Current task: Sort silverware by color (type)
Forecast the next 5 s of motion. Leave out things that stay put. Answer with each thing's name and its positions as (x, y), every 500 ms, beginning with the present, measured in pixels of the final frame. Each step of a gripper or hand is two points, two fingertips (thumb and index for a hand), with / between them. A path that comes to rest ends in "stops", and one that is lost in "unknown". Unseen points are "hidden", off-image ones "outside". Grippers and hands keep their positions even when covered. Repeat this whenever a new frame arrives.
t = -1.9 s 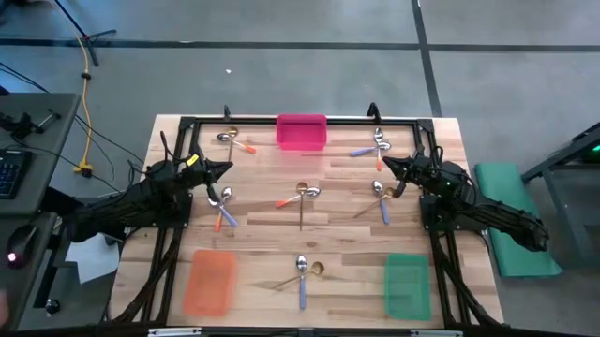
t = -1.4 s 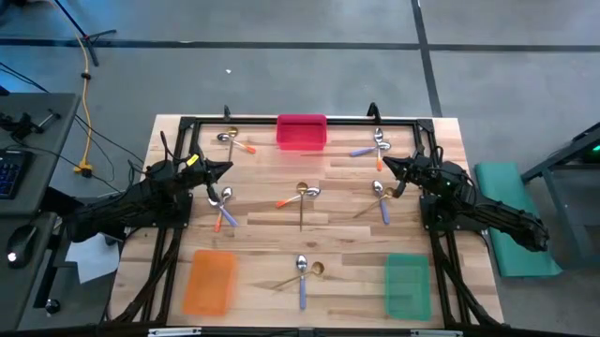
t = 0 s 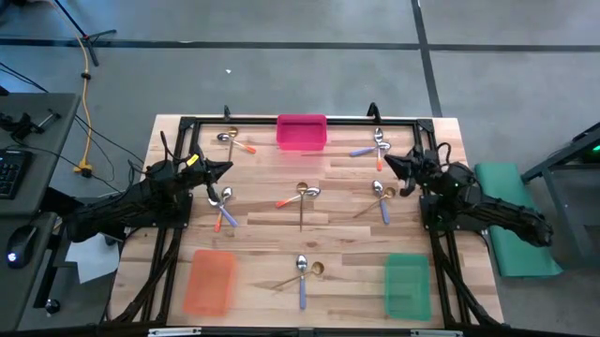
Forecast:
orange-handled silver spoon: (299, 198) (299, 198) (299, 198) (299, 198) (299, 198) (299, 198) (303, 197) (310, 197) (316, 204) (328, 235) (369, 281)
robot's right gripper: (384, 158)/(384, 158) (366, 159)/(366, 159) (324, 171)/(325, 166) (306, 185)/(307, 178) (304, 196)/(304, 189) (305, 197)/(305, 191) (309, 198)/(309, 193) (316, 198)/(316, 196) (318, 203)/(318, 203) (330, 236)/(330, 236) (373, 285)/(373, 285)

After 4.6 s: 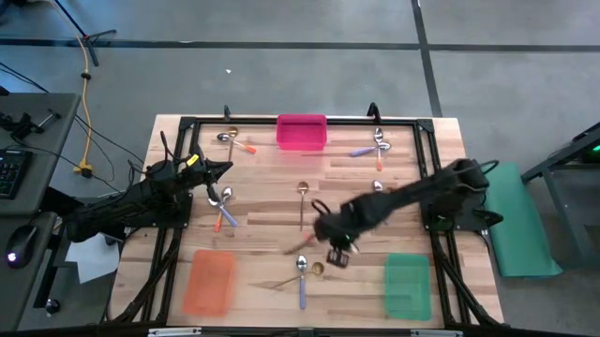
orange-handled silver spoon: (330, 242) (375, 282) (400, 287) (407, 287) (404, 283) (402, 280) (402, 282) hidden hidden (402, 282) (402, 282)
robot's left gripper: (233, 163)/(233, 163) (233, 163)/(233, 163) (233, 163)/(233, 163) (233, 163)/(233, 163) (233, 163)/(233, 163) (233, 163)/(233, 163) (233, 163)/(233, 163) (233, 163)/(233, 163) (232, 163)/(232, 163) (238, 172)/(238, 172) (253, 190)/(253, 190)
robot's right gripper: (337, 246)/(337, 246) (380, 291)/(380, 291) (404, 296)/(404, 296) (408, 293)/(408, 293) (404, 290)/(404, 290) (404, 284)/(404, 284) (407, 290)/(411, 287) (372, 272)/(373, 272) (319, 247)/(319, 247) (308, 202)/(308, 202) (308, 184)/(308, 184)

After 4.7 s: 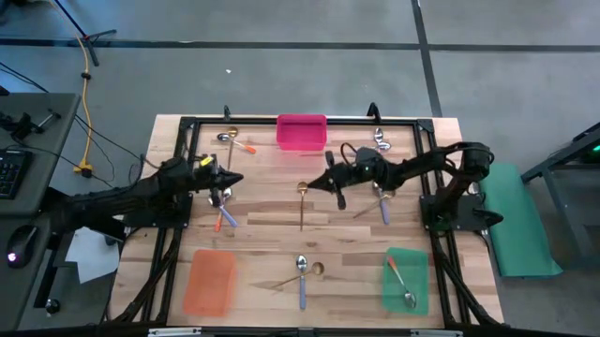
blue-handled silver spoon: (223, 211) (223, 211) hidden hidden hidden hidden hidden hidden (210, 291) (211, 287) (208, 283)
robot's left gripper: (244, 178)/(244, 178) (255, 201)/(255, 202) (243, 224)/(241, 230) (237, 226)/(234, 237) (236, 220)/(232, 231) (234, 224)/(232, 226) (240, 220)/(239, 220) (238, 265)/(238, 265) (223, 304)/(222, 304) (228, 295)/(227, 296) (224, 296)/(224, 297)

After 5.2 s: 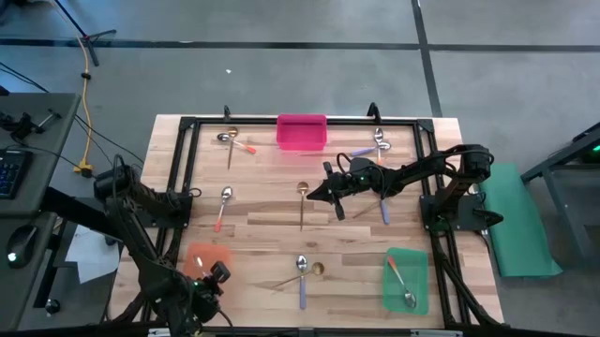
blue-handled silver spoon: (206, 282) (198, 284) (194, 286) (192, 284) (190, 283) hidden (196, 276) hidden (208, 278) stops
orange plastic tray: (205, 276) (199, 275) (196, 274) (194, 275) (192, 275) (193, 276) (200, 277) (211, 279) stops
robot's left gripper: (221, 293)/(221, 294) (206, 292)/(206, 292) (209, 292)/(206, 295) (206, 289)/(204, 293) (203, 289)/(200, 295) (202, 276)/(202, 276) (217, 277)/(217, 277) (227, 280)/(227, 280) (220, 269)/(220, 269) (226, 265)/(226, 265) (239, 253)/(239, 253)

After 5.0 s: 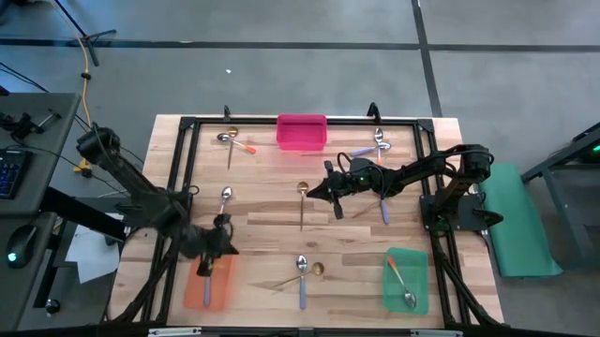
thin gold spoon: (375, 203) (375, 203) (375, 203) (375, 203) (375, 203) (376, 205) (371, 203) (363, 198) hidden hidden hidden
hand on the right: outside outside outside outside outside outside outside outside (322, 335)/(322, 330) (317, 321)/(316, 311) (318, 312)/(319, 301)
robot's left gripper: (239, 253)/(239, 253) (256, 222)/(256, 222) (260, 195)/(260, 195) (260, 191)/(260, 191) (259, 193)/(259, 193) (259, 195)/(259, 195) (257, 197)/(257, 197) (257, 193)/(257, 193) stops
robot's right gripper: (306, 195)/(306, 195) (306, 176)/(306, 176) (332, 193)/(332, 192) (364, 208)/(364, 201) (375, 210)/(375, 201) (373, 206)/(372, 202) (371, 202)/(371, 202) (345, 179)/(345, 179) (306, 139)/(306, 139) (301, 135)/(301, 135) (304, 132)/(303, 130)

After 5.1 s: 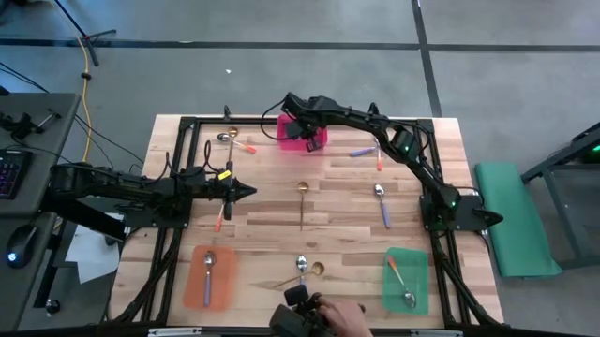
hand on the right: (319, 310)/(320, 299) (313, 326)/(312, 318) (310, 335)/(307, 330) outside outside outside outside outside outside outside outside
robot's left gripper: (257, 191)/(257, 191) (257, 189)/(257, 189) (257, 190)/(257, 190) (252, 180)/(252, 180) (245, 160)/(245, 160) (244, 151)/(243, 156) (242, 140)/(240, 147) (247, 140)/(245, 147) stops
robot's right gripper: (304, 132)/(303, 130) (294, 124)/(294, 123) (286, 136)/(286, 136) (316, 142)/(316, 142) (327, 153)/(327, 153) (326, 158)/(326, 158) stops

